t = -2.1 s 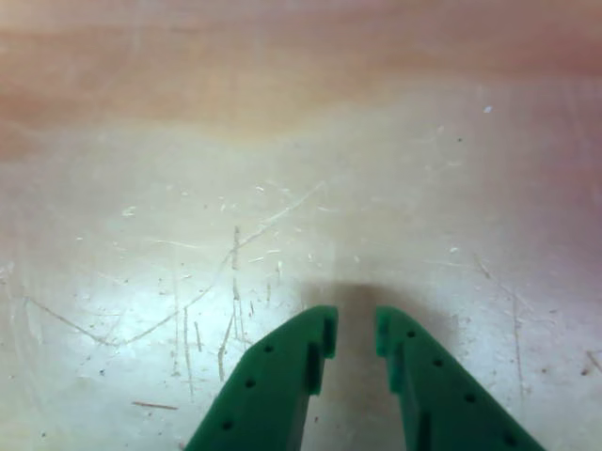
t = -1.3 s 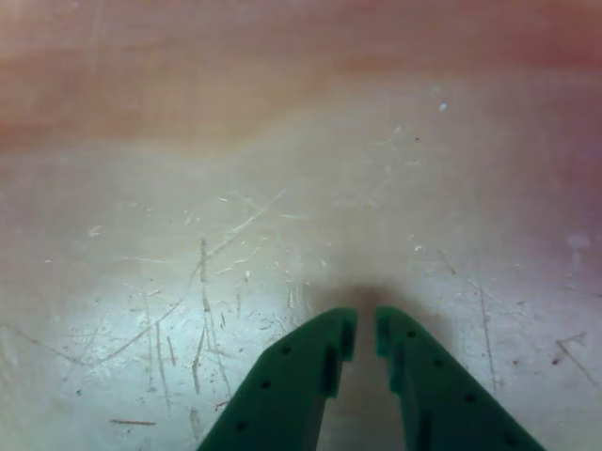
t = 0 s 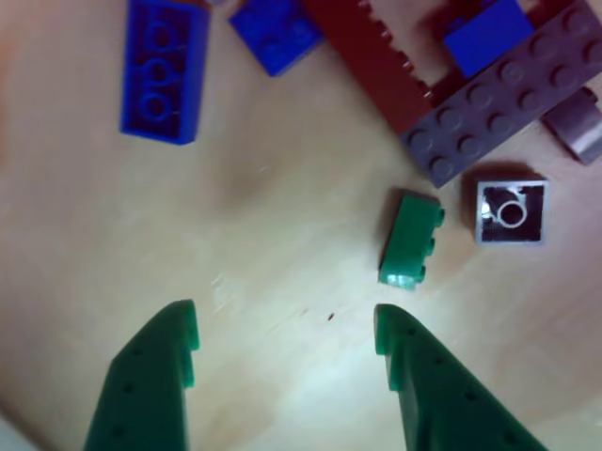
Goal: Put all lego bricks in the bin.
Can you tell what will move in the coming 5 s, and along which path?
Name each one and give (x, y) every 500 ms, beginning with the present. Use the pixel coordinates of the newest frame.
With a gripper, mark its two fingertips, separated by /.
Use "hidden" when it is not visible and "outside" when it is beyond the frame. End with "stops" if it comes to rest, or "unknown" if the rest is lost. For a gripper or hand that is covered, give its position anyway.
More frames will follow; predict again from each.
green 1x3 brick: (411, 241) (320, 289) (318, 302) (317, 315) (316, 337) (317, 294) (285, 212) (275, 262) (355, 303) (357, 272) (358, 248)
blue 2x4 brick: (165, 70) (0, 108) (34, 133) (68, 157) (55, 138) (5, 86) hidden hidden hidden hidden hidden
blue 2x2 brick: (277, 28) (85, 47) (133, 81) (181, 115) (174, 99) (119, 45) hidden hidden hidden hidden hidden
light gray 2x4 brick: (202, 0) (0, 0) (45, 13) (90, 25) (86, 20) (38, 0) hidden hidden hidden hidden hidden
dark gray 2x6 brick: (508, 92) (387, 103) (417, 147) (447, 192) (429, 179) (390, 81) (432, 27) (494, 54) (564, 87) hidden hidden
gray 2x2 brick: (511, 211) (404, 237) (431, 267) (459, 297) (463, 287) (443, 195) (442, 153) (480, 213) (555, 240) hidden hidden
blue 2x2 brick: (487, 35) (345, 42) (381, 89) (416, 136) (400, 123) (344, 62) hidden hidden (600, 19) hidden hidden
black 1x2 brick: (578, 125) (478, 134) (503, 183) (528, 232) (512, 222) (466, 124) (486, 92) (542, 144) (600, 167) hidden hidden
red 2x2 brick: hidden hidden hidden hidden (470, 46) (412, 0) hidden hidden hidden hidden hidden
brown 2x6 brick: (357, 33) (188, 52) (225, 85) (262, 119) (249, 101) (236, 27) (296, 0) hidden (484, 0) hidden hidden
black 2x4 brick: hidden hidden hidden hidden (379, 24) (320, 0) hidden hidden hidden hidden hidden
green gripper: (188, 303)/(380, 307) (188, 304)/(382, 308) (196, 304)/(381, 309) (204, 303)/(380, 309) (266, 305)/(380, 309) (282, 308)/(381, 309) (185, 306)/(381, 309) (237, 305)/(381, 308) (300, 306)/(383, 308) (203, 309)/(381, 308) (133, 311)/(380, 308)

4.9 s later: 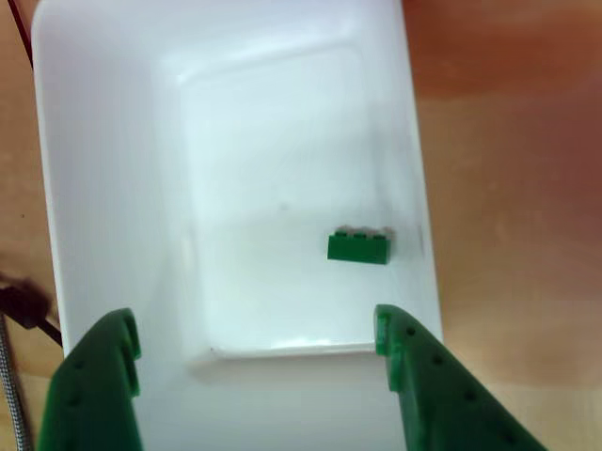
green 1x3 brick: (358, 248) hidden hidden hidden hidden (438, 196) hidden hidden hidden hidden (19, 324)
blue 2x4 brick: hidden (229, 261) (330, 257) (338, 318) (341, 335) (340, 325) hidden hidden hidden hidden hidden
blue 2x2 brick: hidden (324, 240) (457, 231) (467, 230) (539, 237) hidden (314, 236) (257, 176) (242, 224) (270, 194) (407, 226)
light gray 2x4 brick: hidden (260, 152) (374, 123) (396, 136) (491, 169) hidden (276, 157) (222, 58) (211, 97) (244, 64) (397, 147)
dark gray 2x6 brick: hidden (515, 307) (600, 343) (600, 326) hidden hidden (464, 320) (414, 320) (411, 399) (479, 445) (550, 423)
gray 2x2 brick: hidden (560, 409) hidden hidden hidden hidden (488, 412) (425, 413) hidden hidden hidden
blue 2x2 brick: hidden (493, 270) hidden hidden hidden hidden (447, 286) (421, 270) (411, 344) (429, 407) (511, 382)
black 1x2 brick: hidden (578, 349) hidden hidden hidden hidden (506, 366) (470, 359) hidden hidden hidden
red 2x2 brick: hidden (549, 211) hidden hidden hidden hidden (498, 247) (492, 234) (491, 291) (544, 261) (582, 283)
brown 2x6 brick: hidden (379, 244) (538, 242) (537, 240) (585, 246) hidden (357, 244) (315, 203) (303, 229) (340, 103) (458, 170)
black 2x4 brick: hidden (487, 172) hidden (600, 183) hidden hidden (456, 208) (451, 171) (454, 218) (525, 162) (570, 217)
green 2x2 brick: hidden (347, 131) (504, 93) (505, 110) (571, 153) hidden (351, 151) (330, 70) (346, 106) (462, 24) (540, 119)
gray 2x4 brick: hidden (415, 160) (588, 132) (579, 143) hidden hidden (401, 185) (389, 130) (410, 160) (547, 49) (583, 155)
blue 2x4 brick: hidden (328, 98) (481, 49) (484, 74) (557, 130) hidden (341, 124) (321, 32) (313, 90) hidden (463, 94)
white 2x6 plate: hidden (435, 26) hidden (583, 0) (600, 61) hidden (437, 86) (463, 13) (451, 64) hidden (600, 83)
green gripper: (126, 312)/(380, 308) (161, 307)/(381, 308) (155, 308)/(380, 308) (258, 305)/(383, 308) (287, 304)/(382, 309) (237, 303)/(380, 308) (174, 305)/(380, 308) (189, 305)/(381, 309) (237, 305)/(382, 308) (320, 309)/(382, 308) (201, 304)/(380, 309)

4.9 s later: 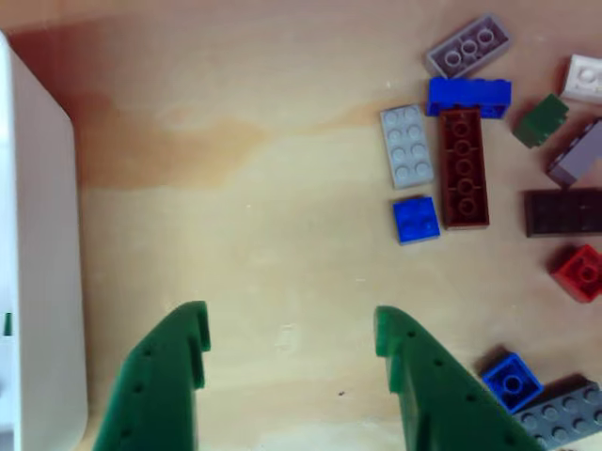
green 1x3 brick: (19, 324) hidden hidden hidden hidden hidden (366, 256) hidden hidden hidden hidden
blue 2x4 brick: hidden hidden hidden hidden hidden hidden (283, 329) hidden hidden hidden (183, 406)
blue 2x2 brick: (416, 220) (372, 250) (329, 280) (309, 303) (325, 315) (341, 326) (351, 334) hidden hidden hidden hidden
light gray 2x4 brick: (406, 147) (360, 149) (314, 152) (287, 154) hidden hidden hidden (234, 91) (231, 269) (341, 287) (341, 288)
red 2x2 brick: (581, 273) (586, 319) (590, 365) (593, 393) hidden hidden hidden (557, 306) (555, 449) hidden hidden
brown 2x6 brick: (464, 168) (435, 178) (407, 188) (390, 194) hidden hidden hidden (395, 75) (406, 252) (546, 287) hidden
black 2x4 brick: (569, 212) (572, 238) (574, 264) (576, 279) hidden hidden hidden (536, 197) (555, 387) (600, 428) hidden
green 2x2 brick: (541, 120) (538, 116) (535, 112) (533, 110) hidden hidden hidden (482, 26) (475, 210) (600, 249) hidden
gray 2x4 brick: (581, 153) (589, 161) (597, 169) (600, 174) hidden hidden hidden (560, 70) (563, 256) hidden hidden
blue 2x4 brick: (468, 97) (443, 82) (418, 68) (403, 59) hidden hidden hidden (329, 0) (329, 138) (473, 165) hidden
white 2x6 plate: (600, 86) (600, 69) (600, 52) (600, 42) hidden hidden hidden hidden (600, 137) hidden hidden
green gripper: (200, 304)/(380, 309) (205, 304)/(380, 309) (209, 303)/(381, 310) (207, 303)/(381, 310) (194, 304)/(380, 309) (181, 305)/(380, 309) (174, 305)/(380, 308) (176, 304)/(381, 307) (189, 303)/(381, 306) (299, 303)/(384, 307) (299, 305)/(383, 309)

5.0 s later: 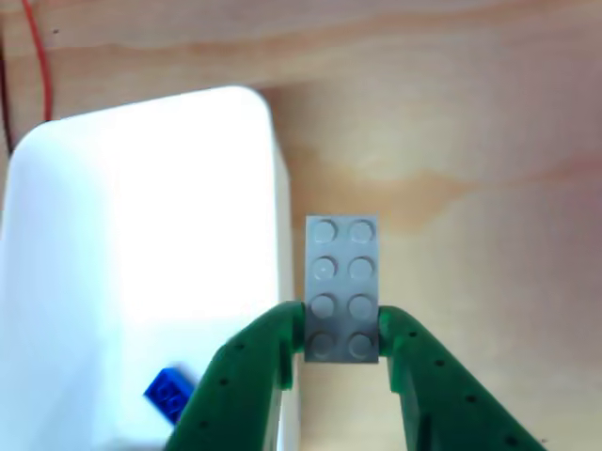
green 1x3 brick: hidden (313, 210) hidden hidden hidden (268, 293) hidden hidden hidden hidden (364, 49)
blue 2x4 brick: (183, 406) (226, 307) hidden hidden hidden (235, 342) hidden hidden hidden hidden (298, 234)
blue 2x2 brick: hidden (309, 286) hidden hidden hidden hidden hidden hidden hidden hidden (380, 249)
light gray 2x4 brick: (341, 288) (216, 301) hidden hidden hidden (191, 387) hidden hidden hidden hidden (241, 267)
dark gray 2x6 brick: hidden hidden hidden (325, 256) (332, 262) (342, 270) hidden hidden hidden hidden (344, 173)
gray 2x2 brick: hidden hidden hidden (494, 432) hidden hidden hidden hidden (340, 305) stops
blue 2x2 brick: hidden hidden hidden (239, 241) hidden hidden hidden hidden (85, 173) (55, 154) hidden
black 1x2 brick: hidden hidden hidden (427, 283) hidden hidden hidden hidden (252, 170) (243, 150) hidden
green gripper: (299, 305)/(383, 309) (237, 303)/(381, 308) (218, 302)/(381, 308) (228, 301)/(381, 308) (260, 303)/(382, 309) (294, 305)/(383, 309) (266, 304)/(381, 308) (238, 302)/(380, 308) (240, 302)/(380, 308) (290, 302)/(382, 307) (299, 304)/(382, 309)

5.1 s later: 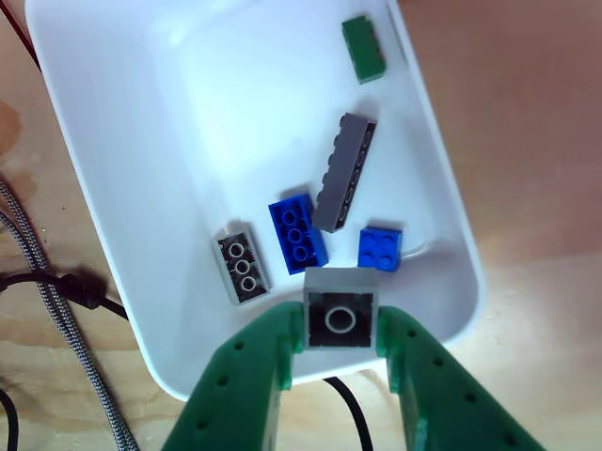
blue 2x4 brick: (298, 234) hidden hidden hidden hidden (132, 440) (202, 444) (318, 449) hidden hidden hidden
light gray 2x4 brick: (241, 267) hidden hidden hidden hidden (94, 449) hidden hidden hidden hidden hidden
dark gray 2x6 brick: (344, 173) hidden hidden hidden hidden (153, 399) (221, 410) (333, 428) hidden hidden hidden
blue 2x2 brick: hidden (353, 271) (348, 342) (344, 375) (343, 349) (342, 324) hidden hidden hidden hidden hidden
black 1x2 brick: hidden (482, 283) (462, 345) hidden hidden hidden hidden hidden hidden (315, 280) (356, 278)
red 2x2 brick: hidden (318, 122) (241, 129) (272, 130) (409, 122) (547, 114) hidden hidden hidden (0, 241) hidden
brown 2x6 brick: hidden (162, 78) (65, 62) (98, 46) (262, 37) (426, 27) (476, 15) (451, 0) hidden hidden hidden
black 2x4 brick: hidden (270, 82) (172, 73) (202, 66) (361, 63) (520, 60) (580, 36) (574, 0) hidden hidden hidden
green 2x2 brick: hidden (166, 28) hidden hidden hidden (522, 0) hidden hidden hidden hidden hidden
gray 2x4 brick: hidden (216, 8) (109, 3) (145, 0) (325, 0) (504, 0) hidden hidden hidden hidden hidden
blue 2x4 brick: hidden (85, 64) hidden hidden hidden (421, 0) (415, 0) (404, 0) hidden hidden hidden
green gripper: (299, 304)/(382, 309) (221, 305)/(381, 309) (196, 304)/(380, 307) (221, 303)/(380, 307) (254, 304)/(381, 308) (287, 304)/(382, 309) (267, 304)/(382, 309) (213, 303)/(381, 308) (236, 302)/(380, 308) (269, 302)/(380, 307) (308, 304)/(381, 308)

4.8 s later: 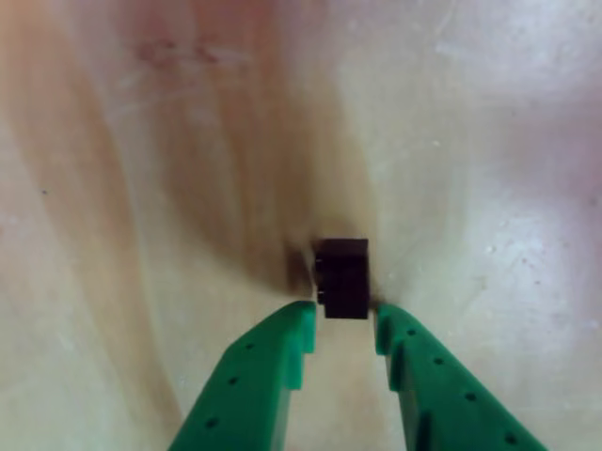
black 1x2 brick: (342, 279) (377, 276) (332, 280) (318, 315) (337, 324) (341, 318) (341, 311) hidden hidden hidden hidden
red 2x2 brick: hidden hidden hidden hidden hidden hidden hidden hidden hidden (282, 263) (341, 281)
brown 2x6 brick: hidden hidden hidden hidden hidden hidden hidden hidden hidden (103, 100) (156, 111)
black 2x4 brick: hidden hidden hidden hidden hidden hidden hidden hidden hidden (237, 179) (289, 197)
green 2x2 brick: hidden hidden hidden hidden hidden hidden hidden hidden hidden (143, 46) (200, 58)
gray 2x4 brick: hidden hidden hidden hidden hidden hidden hidden hidden hidden (229, 58) (287, 71)
blue 2x4 brick: hidden hidden hidden hidden hidden hidden hidden hidden hidden (23, 27) (71, 38)
green gripper: (310, 304)/(381, 307) (304, 304)/(380, 308) (289, 305)/(379, 307) (259, 303)/(380, 307) (290, 304)/(382, 308) (292, 304)/(381, 308) (278, 303)/(380, 308) (248, 303)/(381, 308) (218, 303)/(381, 307) (233, 303)/(382, 307) (289, 303)/(382, 307)

